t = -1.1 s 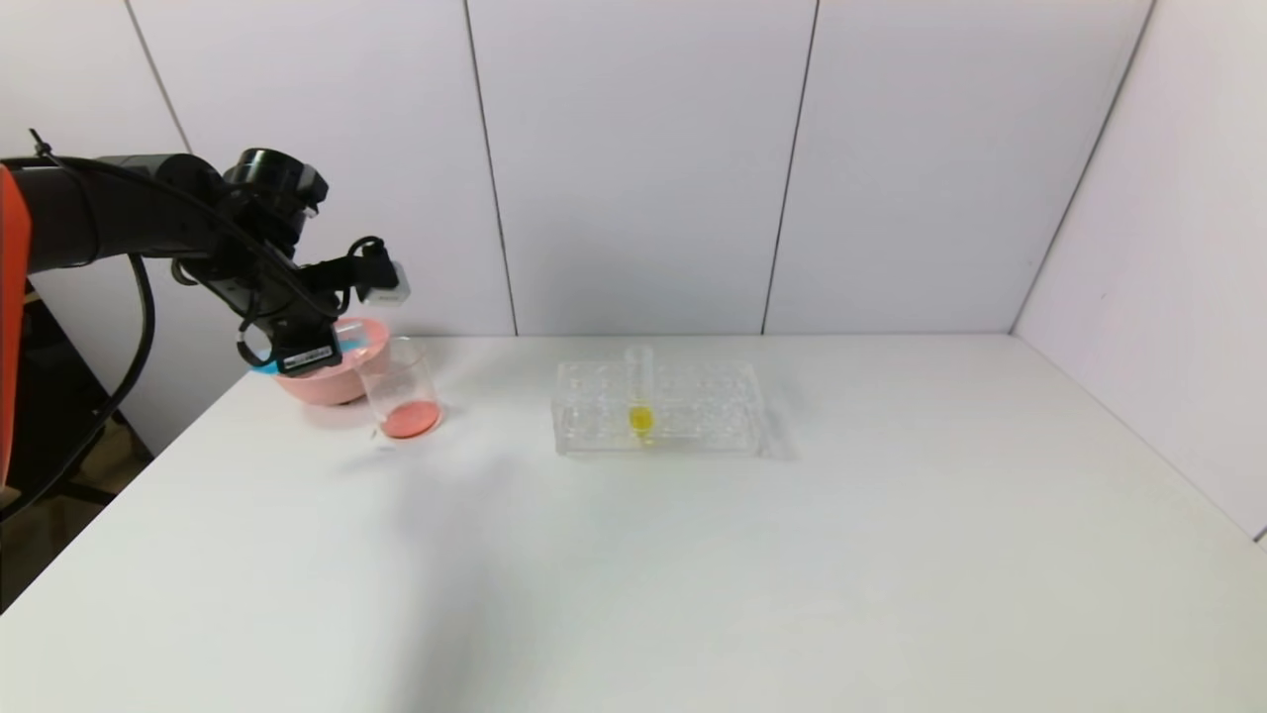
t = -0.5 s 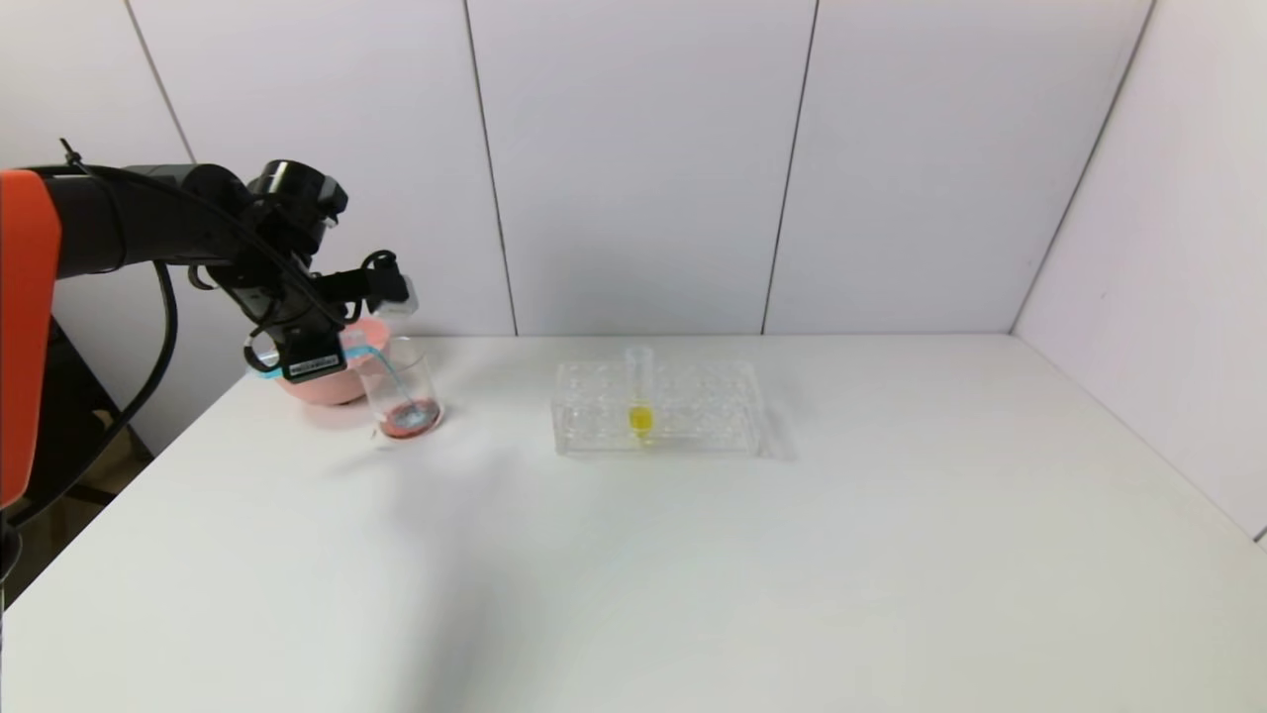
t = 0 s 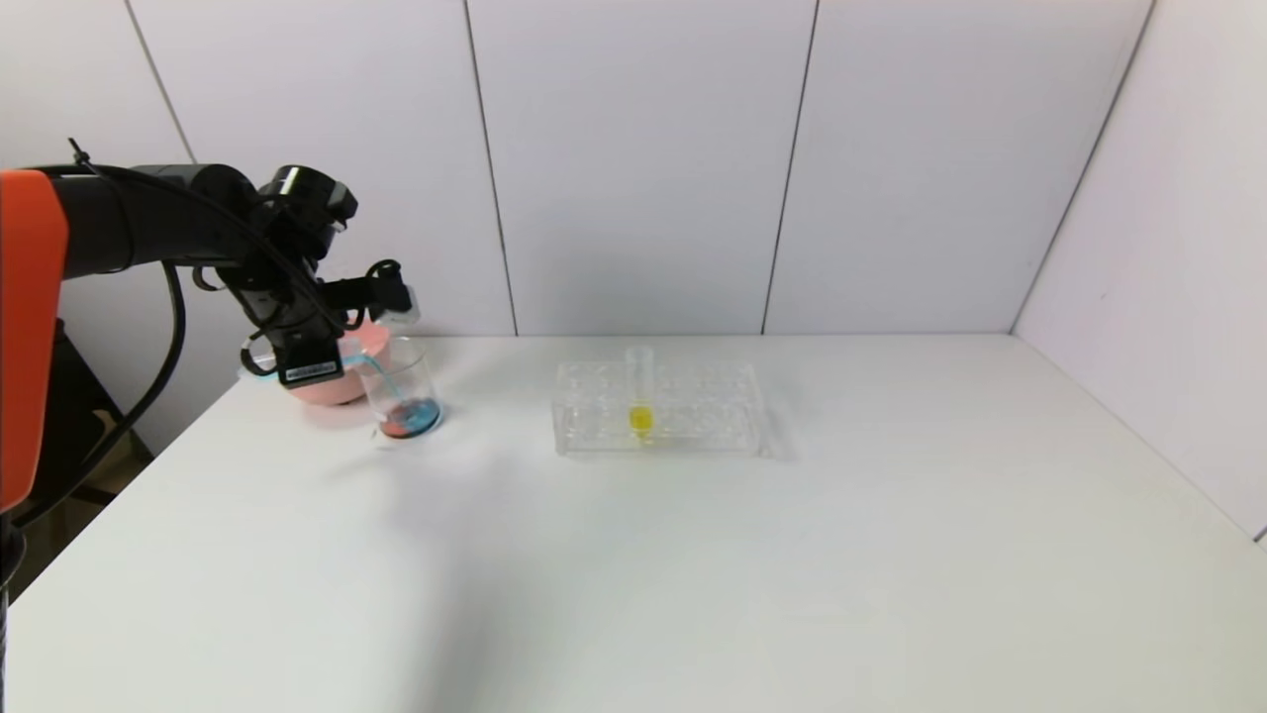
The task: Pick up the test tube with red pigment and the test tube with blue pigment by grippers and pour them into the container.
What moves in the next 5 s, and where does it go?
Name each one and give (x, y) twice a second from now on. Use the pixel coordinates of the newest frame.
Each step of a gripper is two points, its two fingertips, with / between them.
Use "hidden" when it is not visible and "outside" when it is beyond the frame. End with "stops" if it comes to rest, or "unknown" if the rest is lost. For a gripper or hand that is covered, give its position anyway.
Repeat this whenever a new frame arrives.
clear test tube with blue pigment: (307, 362) (303, 355) (315, 345) (310, 333) (293, 321) (276, 309) (266, 300) (303, 306) (328, 310) (327, 335) (331, 364)
robot's left gripper: (321, 351)/(325, 368) (318, 339)/(321, 357) (318, 332)/(322, 350) (337, 329)/(346, 345) (296, 297)/(313, 306) (268, 287)/(290, 287) (263, 296)/(286, 295) (298, 294)/(319, 293) (322, 286)/(340, 285) (323, 289)/(341, 289) (306, 291)/(353, 288)

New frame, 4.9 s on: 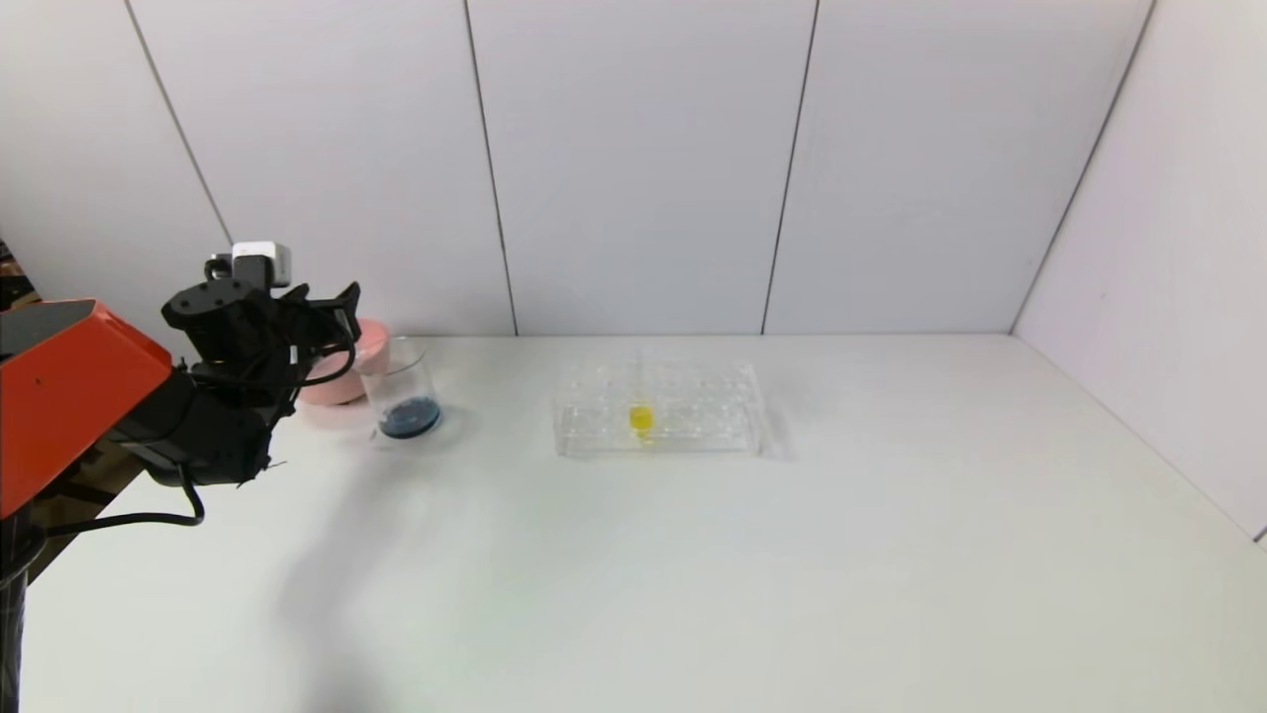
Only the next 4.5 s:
robot's left gripper: (310, 291)/(349, 288) (292, 286)/(371, 281) (370, 272)/(449, 272) (342, 317)/(435, 323) (147, 338)/(280, 346) outside outside outside outside outside

